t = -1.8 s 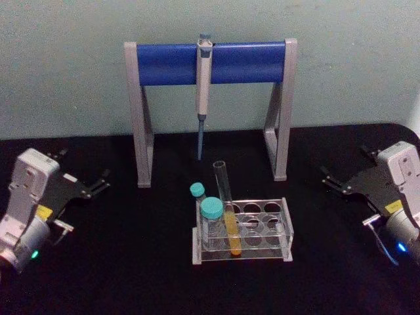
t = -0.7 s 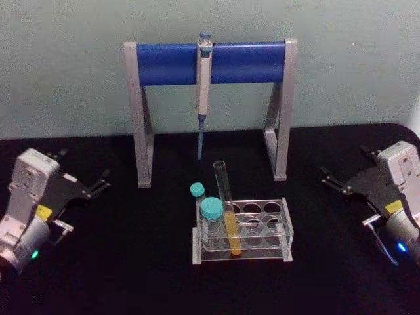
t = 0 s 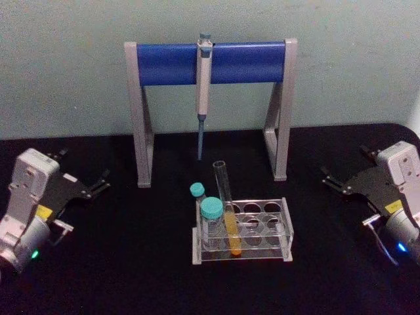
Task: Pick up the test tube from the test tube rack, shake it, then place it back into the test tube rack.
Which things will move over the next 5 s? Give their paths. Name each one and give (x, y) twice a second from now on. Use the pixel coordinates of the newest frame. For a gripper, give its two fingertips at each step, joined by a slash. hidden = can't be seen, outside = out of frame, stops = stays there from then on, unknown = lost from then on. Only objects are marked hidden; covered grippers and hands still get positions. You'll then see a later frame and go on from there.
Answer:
robot's right gripper: (326, 168)/(363, 147) (322, 174)/(359, 151) (283, 196)/(316, 169) (243, 213)/(272, 182) (224, 205)/(250, 175) (214, 197)/(239, 169) (207, 198)/(231, 170) (206, 199)/(231, 171) (210, 193)/(226, 175) (216, 188)/(222, 181) (216, 188)/(222, 181)

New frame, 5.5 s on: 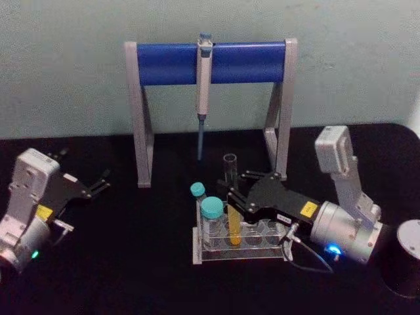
glass test tube with orange liquid: (232, 199) (241, 173) (249, 148) (251, 140) (268, 147) (262, 144) (249, 138) (273, 142) (265, 141) (258, 139) (251, 139)
robot's right gripper: (221, 180)/(228, 173) (232, 154)/(239, 147) (241, 125)/(249, 118) (243, 120)/(251, 113) (262, 122)/(270, 116) (239, 141)/(246, 134) (242, 118)/(249, 112) (265, 120)/(273, 114) (243, 148)/(250, 141) (236, 119)/(243, 113) (248, 118)/(256, 112)

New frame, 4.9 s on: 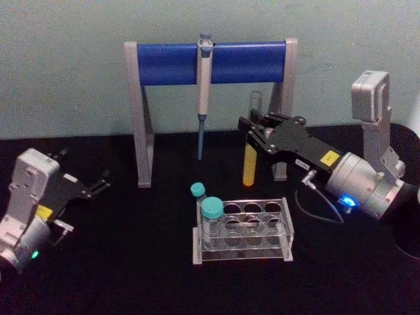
glass test tube with orange liquid: (252, 138) (248, 139) (244, 139) (244, 139) (251, 137) (254, 140) (247, 160) (242, 177) (240, 186) (237, 192) (235, 198)
robot's right gripper: (245, 118)/(252, 112) (261, 133)/(269, 127) (232, 134)/(239, 127) (241, 115)/(248, 110) (249, 115)/(256, 109) (249, 115)/(256, 109) (240, 133)/(247, 126) (234, 160)/(241, 153) (230, 161)/(237, 154) (228, 169)/(235, 162) (226, 179)/(233, 172)

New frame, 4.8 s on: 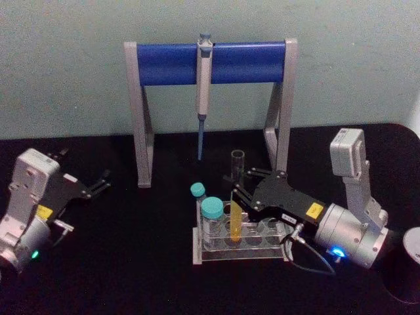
glass test tube with orange liquid: (236, 196) (234, 203) (233, 207) (232, 210) (232, 209) stops
robot's right gripper: (227, 176)/(234, 169) (225, 184)/(232, 177) (224, 188)/(231, 182) (224, 192)/(230, 185) (223, 194)/(231, 186) (215, 200)/(236, 178) (213, 203)/(239, 175) (230, 153)/(261, 123) (306, 142)/(349, 125) (307, 196)/(345, 182) (304, 200)/(342, 186)

